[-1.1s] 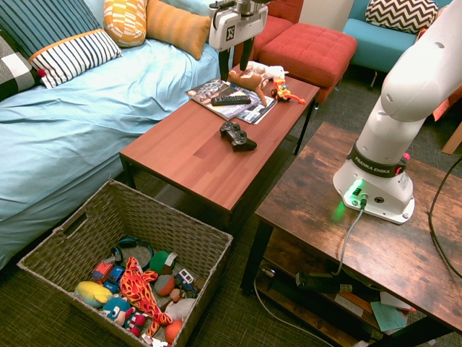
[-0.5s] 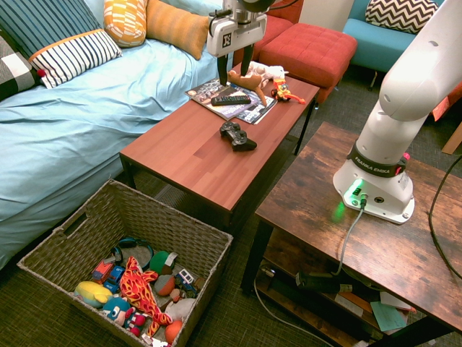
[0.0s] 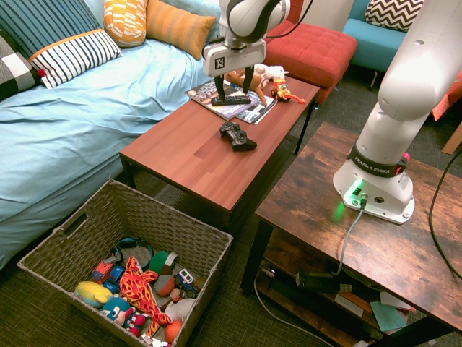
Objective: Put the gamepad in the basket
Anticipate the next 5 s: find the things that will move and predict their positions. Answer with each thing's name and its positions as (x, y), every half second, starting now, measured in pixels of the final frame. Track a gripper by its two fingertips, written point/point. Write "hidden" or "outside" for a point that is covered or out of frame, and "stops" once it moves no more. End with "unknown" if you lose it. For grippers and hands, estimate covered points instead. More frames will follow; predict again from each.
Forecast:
black gamepad: (238, 137) (238, 137) (238, 137) (238, 137) (237, 136) (226, 136) (196, 140) (170, 153) (158, 199) (148, 232) (143, 235)
robot gripper: (222, 101)/(245, 93) (227, 124)/(248, 116) (228, 137)/(250, 129) (228, 141)/(248, 135) (226, 142)/(243, 137) (217, 142)/(231, 136) (185, 148)/(201, 139) (158, 162)/(174, 151) (146, 209)/(162, 197) (135, 242)/(151, 228) (129, 244)/(145, 231)

